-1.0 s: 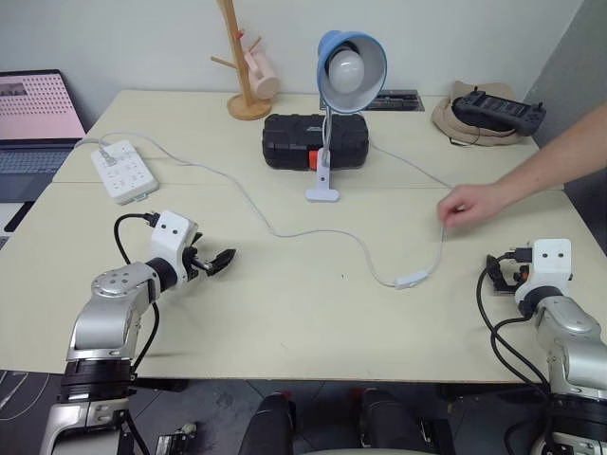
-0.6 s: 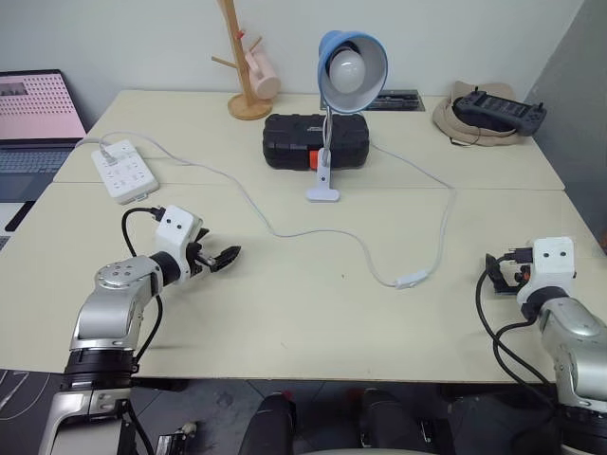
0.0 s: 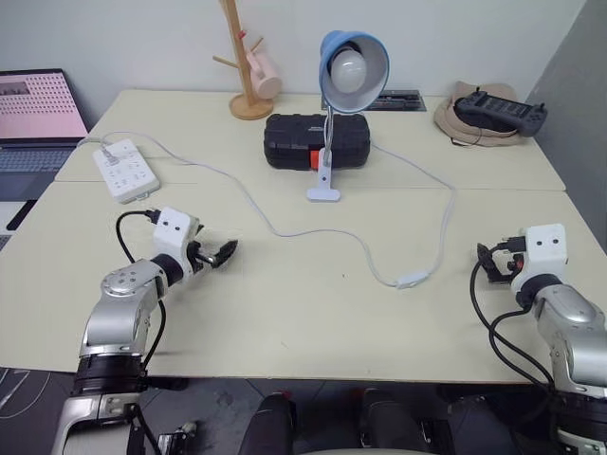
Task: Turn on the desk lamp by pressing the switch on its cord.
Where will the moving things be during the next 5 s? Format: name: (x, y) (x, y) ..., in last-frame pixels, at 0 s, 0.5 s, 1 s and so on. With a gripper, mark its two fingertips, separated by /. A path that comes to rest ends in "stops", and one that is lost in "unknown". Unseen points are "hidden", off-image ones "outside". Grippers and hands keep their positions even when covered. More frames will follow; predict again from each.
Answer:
white inline cord switch: (412, 280) (412, 280) (412, 280) (412, 280) (411, 281) (399, 276) (360, 182) (365, 176) (364, 175) (359, 178) (359, 178)
left gripper: (204, 226)/(237, 240) (213, 193)/(247, 214) (297, 241)/(306, 286) (310, 257)/(321, 305) (319, 278)/(328, 329) (318, 284)/(328, 335) (324, 215)/(352, 238) (358, 170)/(356, 179) (360, 164)/(356, 176) (369, 169)/(363, 181) (373, 170)/(366, 182)
right gripper: (523, 236)/(478, 244) (526, 219)/(484, 238) (421, 249)/(414, 288) (416, 261)/(417, 302) (417, 270)/(418, 292) (412, 271)/(409, 283) (374, 197)/(369, 201) (374, 192)/(371, 194) (373, 192)/(370, 194) (369, 195)/(365, 197) (370, 195)/(366, 197)

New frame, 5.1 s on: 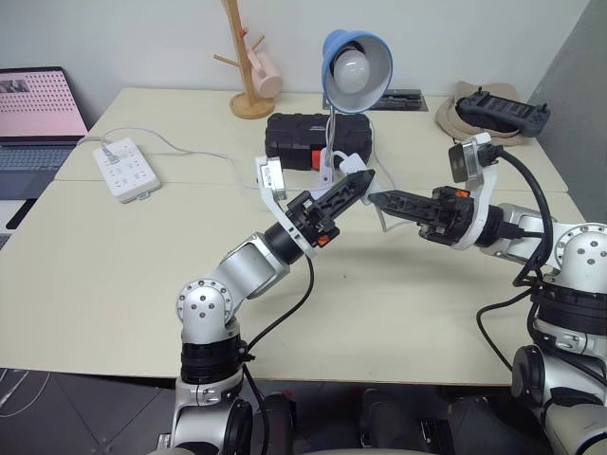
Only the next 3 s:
white inline cord switch: (359, 178) (362, 183) (363, 183) (362, 185) (356, 207) (349, 229) (346, 244)
left gripper: (374, 170)/(366, 182) (366, 165)/(361, 178) (367, 167)/(362, 179) (358, 168)/(354, 182) (322, 184)/(328, 207) (287, 201)/(302, 232) (266, 211)/(285, 249)
right gripper: (371, 195)/(367, 197) (372, 198)/(368, 200) (371, 199)/(367, 202) (371, 202)/(368, 205) (365, 217)/(361, 222) (360, 231)/(355, 240) (358, 237)/(352, 253)

